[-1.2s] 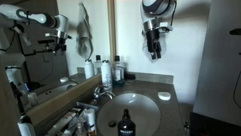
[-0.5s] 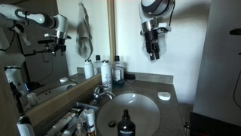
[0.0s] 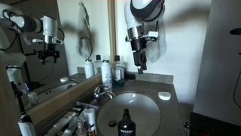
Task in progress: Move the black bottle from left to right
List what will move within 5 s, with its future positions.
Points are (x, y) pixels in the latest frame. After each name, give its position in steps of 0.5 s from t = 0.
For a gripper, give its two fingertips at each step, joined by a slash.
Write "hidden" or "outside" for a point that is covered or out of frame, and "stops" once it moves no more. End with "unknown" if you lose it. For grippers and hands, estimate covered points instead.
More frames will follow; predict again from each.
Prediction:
black bottle: (127, 130) (127, 130) (127, 130) (127, 130) (127, 130) (126, 130) (126, 130) (128, 110) (131, 88) (142, 71) (144, 71)
gripper: (144, 71)/(140, 74) (137, 84)/(135, 91) (132, 97)/(131, 110) (130, 104)/(130, 119) (128, 107)/(127, 122) (128, 112)/(127, 125) (127, 117)/(126, 123) (126, 111)/(125, 116) (134, 78)/(132, 79) (145, 63)/(143, 64) (148, 63)/(145, 64)

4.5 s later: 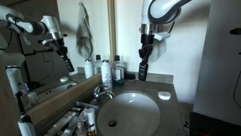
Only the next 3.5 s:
black bottle: (143, 70) (144, 71) (137, 76) (132, 78) stops
gripper: (146, 62)/(143, 64) (148, 63)/(145, 64) (139, 69)/(137, 70) (134, 71)/(131, 72) (135, 71)/(131, 72) (137, 69)/(130, 71) (137, 66)/(129, 69) (133, 62)/(126, 67)

